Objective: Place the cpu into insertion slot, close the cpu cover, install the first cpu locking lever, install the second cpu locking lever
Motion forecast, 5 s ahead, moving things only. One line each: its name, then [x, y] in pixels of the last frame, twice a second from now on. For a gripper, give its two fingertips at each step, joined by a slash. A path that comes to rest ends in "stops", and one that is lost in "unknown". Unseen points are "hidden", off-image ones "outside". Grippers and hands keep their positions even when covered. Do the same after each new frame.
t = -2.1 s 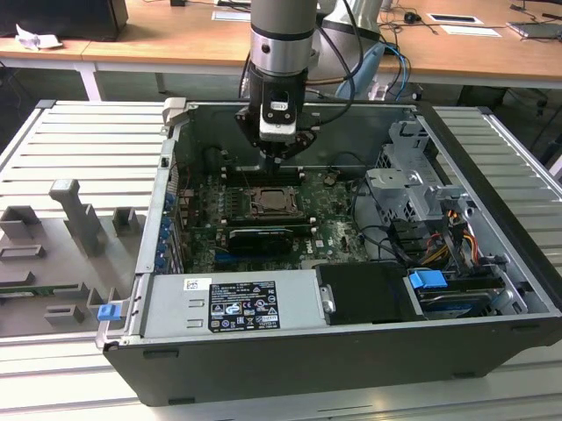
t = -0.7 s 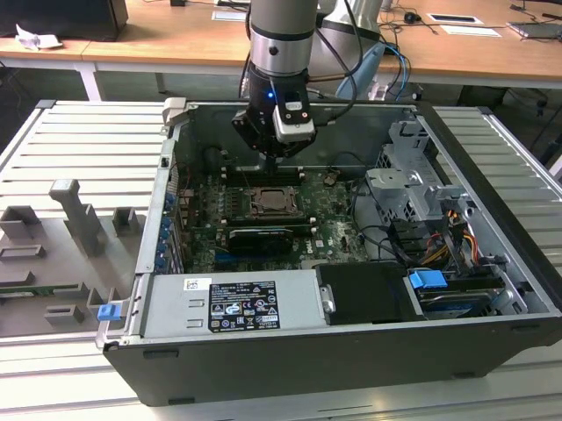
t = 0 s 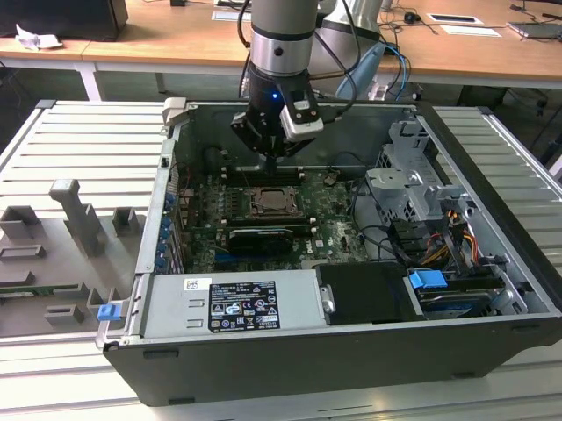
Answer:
gripper: [271, 175]/[271, 175] [271, 175]/[270, 175] [270, 175]/[270, 175] [270, 176]/[269, 176] [261, 176]/[261, 176] [262, 177]/[261, 177] [262, 177]/[261, 177] [260, 177]/[259, 177] [248, 177]/[248, 177] [241, 177]/[240, 177] [238, 178]/[238, 178]

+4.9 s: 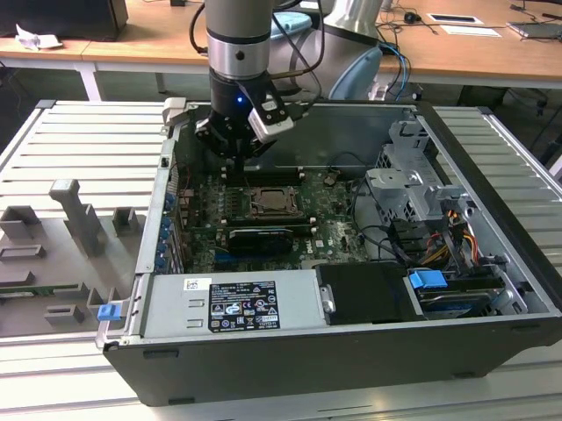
gripper: [239, 178]/[239, 178] [233, 179]/[232, 179] [229, 178]/[229, 178] [229, 173]/[229, 173] [229, 172]/[229, 172] [229, 172]/[229, 172] [229, 171]/[229, 171] [229, 170]/[229, 170] [229, 169]/[229, 169] [230, 168]/[230, 168] [238, 168]/[238, 168]

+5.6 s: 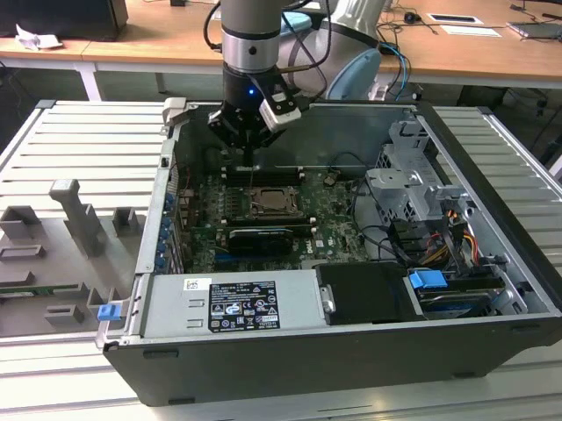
metal cpu locking lever: [252, 177] [263, 179] [268, 180] stops
gripper: [247, 168]/[247, 168] [254, 168]/[254, 168] [264, 168]/[263, 168] [273, 168]/[273, 168] [281, 167]/[281, 167] [279, 168]/[279, 168] [279, 172]/[278, 172] [278, 172]/[278, 172] [276, 172]/[276, 172] stops

